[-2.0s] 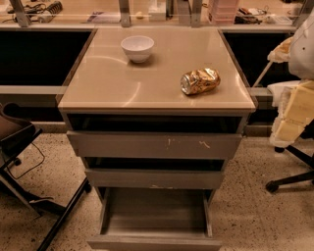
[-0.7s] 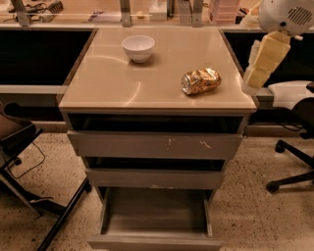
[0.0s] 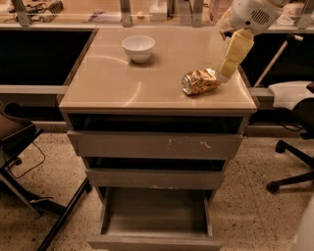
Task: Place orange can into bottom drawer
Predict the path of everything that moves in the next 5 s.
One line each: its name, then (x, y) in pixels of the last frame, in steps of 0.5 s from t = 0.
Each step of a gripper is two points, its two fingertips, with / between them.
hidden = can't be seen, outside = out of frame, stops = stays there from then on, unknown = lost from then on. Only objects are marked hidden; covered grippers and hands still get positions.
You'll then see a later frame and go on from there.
orange can: (201, 81) (201, 81) (201, 81) (201, 81) (201, 81) (201, 81) (201, 81) (200, 81) (200, 79) (199, 76) (201, 72)
robot gripper: (221, 80)/(216, 27) (209, 87)/(205, 40) (205, 90)/(203, 45) (204, 91)/(205, 50) (208, 90)/(209, 51) (208, 91)/(208, 51) (203, 92)/(198, 53) (196, 92)/(189, 52) (190, 89)/(186, 54) (188, 84)/(184, 63) (189, 80)/(185, 63)

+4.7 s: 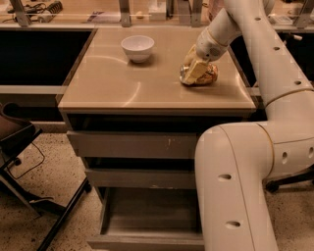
orange can: (199, 75) (202, 70) (214, 58) (249, 40) (253, 23) (244, 14) (240, 26) (219, 65) (200, 130) (192, 150) (185, 170)
robot gripper: (187, 82)/(184, 66) (189, 78)/(186, 62) (200, 67)/(195, 51) (226, 47)/(226, 30) (220, 24)/(224, 12) (202, 10)/(209, 0) (191, 19)/(201, 0) (181, 64)/(194, 42) (172, 120)/(184, 105) (169, 140)/(180, 127) (165, 159)/(175, 149)

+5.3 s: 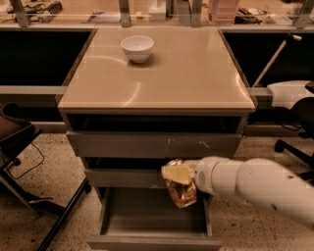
orange can: (180, 184) (179, 196) (177, 199) (180, 197) (183, 196) (185, 196) (188, 201) (195, 215) (197, 219) (197, 220) (193, 221)
robot gripper: (163, 173)/(172, 163) (166, 184)/(172, 179) (165, 187)/(171, 182) (169, 186)/(176, 182) (173, 185)/(181, 181) (177, 186)/(186, 183) (180, 191)/(189, 188) (187, 204)/(196, 201) (189, 208)/(199, 205) (189, 209)/(197, 207) (184, 211)/(194, 208)

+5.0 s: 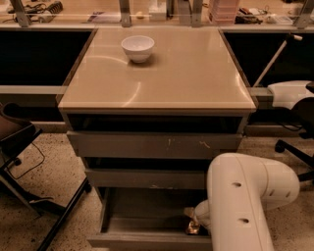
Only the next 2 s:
orange can: (193, 221) (188, 225) (183, 229) (184, 230) (186, 230)
gray drawer: (155, 217) (155, 222) (154, 226) stops
robot gripper: (184, 211)/(194, 208) (178, 216)/(188, 212) (172, 221)/(183, 216) (174, 222)/(186, 215) (176, 222)/(188, 214)

